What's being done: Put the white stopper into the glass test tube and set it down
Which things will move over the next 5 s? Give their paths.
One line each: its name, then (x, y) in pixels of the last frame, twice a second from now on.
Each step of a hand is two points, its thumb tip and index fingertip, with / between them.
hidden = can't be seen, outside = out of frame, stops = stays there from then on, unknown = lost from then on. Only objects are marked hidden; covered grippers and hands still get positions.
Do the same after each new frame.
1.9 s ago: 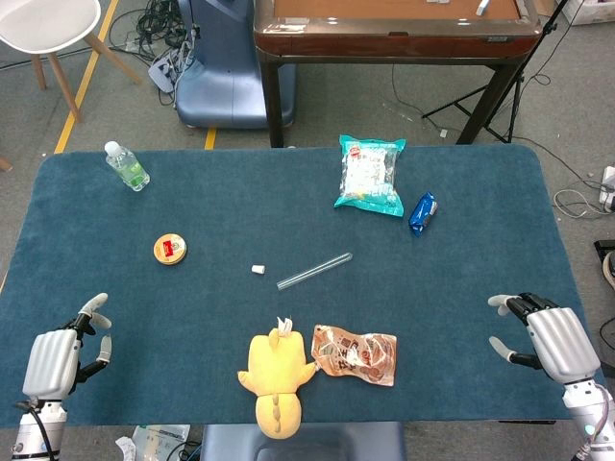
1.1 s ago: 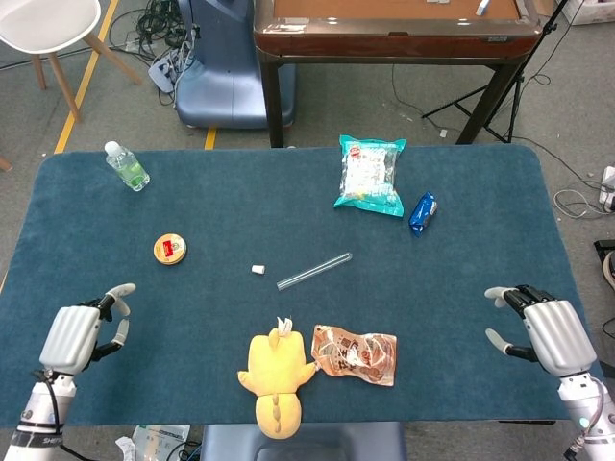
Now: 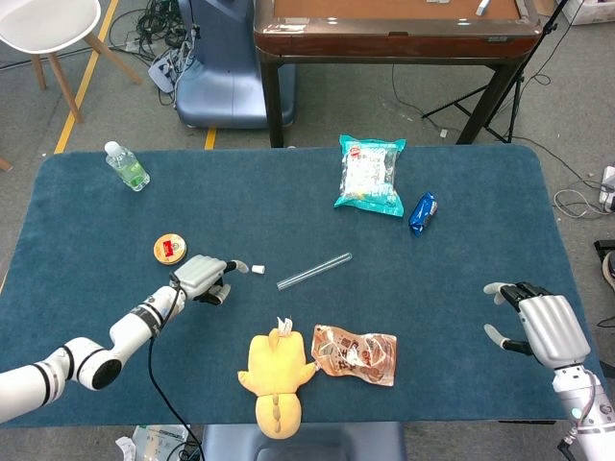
white stopper: (258, 270) (258, 270) (258, 270) (257, 270) (250, 268) (245, 269) stops
left robot hand: (229, 286)/(246, 271) (247, 284)/(264, 269) (258, 285)/(276, 270) (252, 285)/(268, 269) (242, 284)/(258, 267) (233, 283)/(250, 265) (230, 279)/(247, 263) (239, 276)/(249, 258) (246, 272)/(252, 257) stops
right robot hand: (485, 326)/(484, 290) (494, 327)/(493, 292) (499, 328)/(500, 293) (501, 329)/(502, 294) (499, 329)/(500, 293) (495, 329)/(496, 294) (495, 329)/(496, 294) (498, 329)/(499, 294) (502, 330)/(504, 295) stops

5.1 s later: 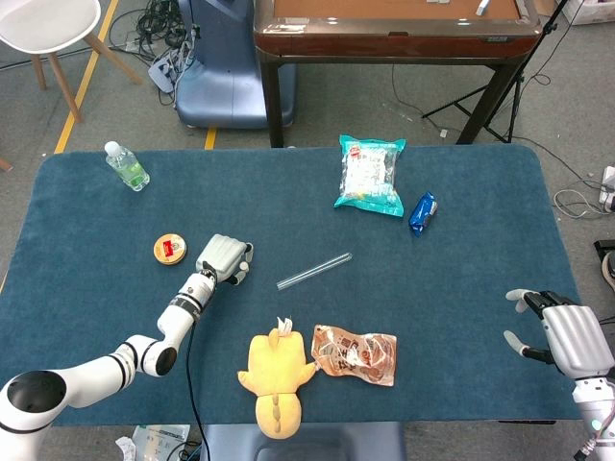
white stopper: (244, 266) (244, 266) (244, 266) (240, 263) (227, 261) (215, 265) (209, 268) (204, 270) (198, 270) stops
left robot hand: (246, 271)/(249, 260) (246, 271)/(249, 261) (246, 271)/(248, 261) (243, 267)/(244, 258) (231, 265)/(231, 257) (219, 269)/(219, 260) (213, 272)/(213, 263) (209, 275)/(208, 266) (202, 275)/(202, 265) stops
right robot hand: (505, 332)/(507, 297) (505, 332)/(507, 297) (505, 332)/(507, 296) (498, 328)/(498, 293) (460, 315)/(453, 281) (393, 294)/(379, 265) (345, 286)/(330, 262) (331, 282)/(317, 262) (319, 279)/(308, 263) (317, 279)/(310, 269) (318, 277)/(311, 268)

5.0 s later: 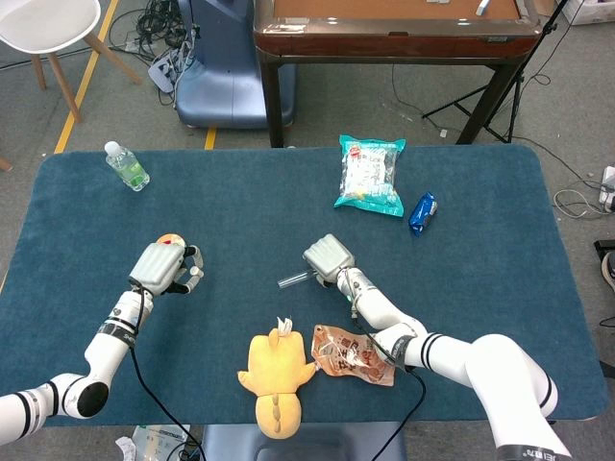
white stopper: (195, 271) (189, 256) (200, 247) (224, 246) (244, 250) (253, 252) (257, 254) (252, 255) (256, 264) (281, 272) (285, 278)
glass test tube: (316, 272) (310, 261) (313, 257) (308, 262) (300, 265) (297, 267) (298, 268) (295, 266) (295, 266) (321, 269) (325, 274)
left robot hand: (199, 276)/(199, 266) (189, 260)/(190, 250) (199, 252)/(201, 241) (223, 251)/(226, 240) (243, 255)/(245, 244) (251, 257)/(254, 246) (256, 258)/(258, 248) (257, 259)/(259, 249) (246, 259)/(255, 228) (220, 263)/(230, 232) (216, 268)/(226, 236)
right robot hand: (318, 277)/(311, 268) (311, 267)/(308, 257) (312, 263)/(311, 251) (304, 267)/(304, 255) (295, 270)/(295, 258) (292, 272)/(292, 260) (290, 273)/(290, 260) (288, 270)/(288, 258) (301, 272)/(300, 260) (324, 275)/(324, 264) (326, 279)/(326, 269)

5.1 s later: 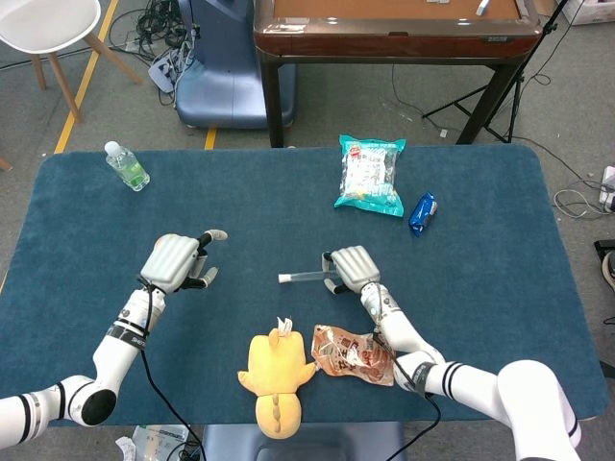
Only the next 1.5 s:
white stopper: (284, 279) (285, 269) (284, 258) (284, 255)
glass test tube: (325, 275) (324, 265) (324, 254) (324, 252)
left robot hand: (216, 269)/(227, 237) (218, 267)/(229, 235) (190, 261)/(197, 228) (138, 273)/(140, 239)
right robot hand: (326, 280)/(326, 270) (327, 280)/(321, 259) (363, 253)/(356, 225) (448, 253)/(445, 231)

